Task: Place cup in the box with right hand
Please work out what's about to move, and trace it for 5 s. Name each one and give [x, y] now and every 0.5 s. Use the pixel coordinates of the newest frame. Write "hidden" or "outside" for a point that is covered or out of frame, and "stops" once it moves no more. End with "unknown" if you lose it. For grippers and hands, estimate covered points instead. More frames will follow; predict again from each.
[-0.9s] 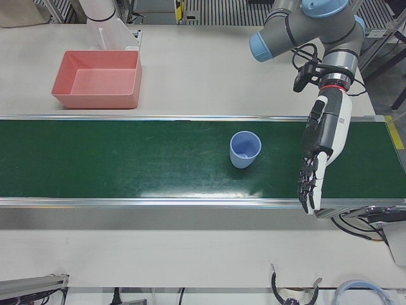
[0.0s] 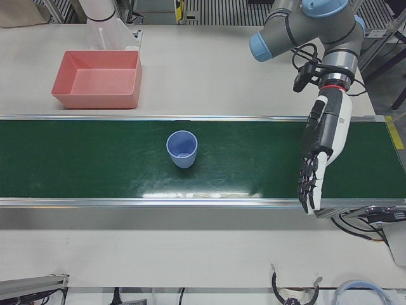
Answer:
blue plastic cup: [182, 149] [146, 149] [111, 149] [76, 149] [43, 149] [11, 149] [1, 156] hidden hidden hidden hidden

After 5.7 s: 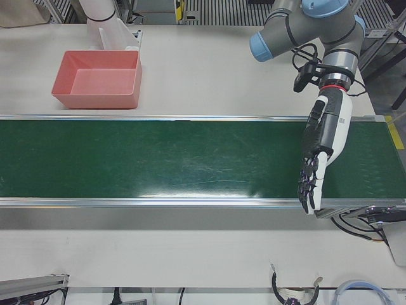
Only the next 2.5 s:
blue plastic cup: hidden hidden [64, 62] [72, 67] [80, 71] [79, 71]

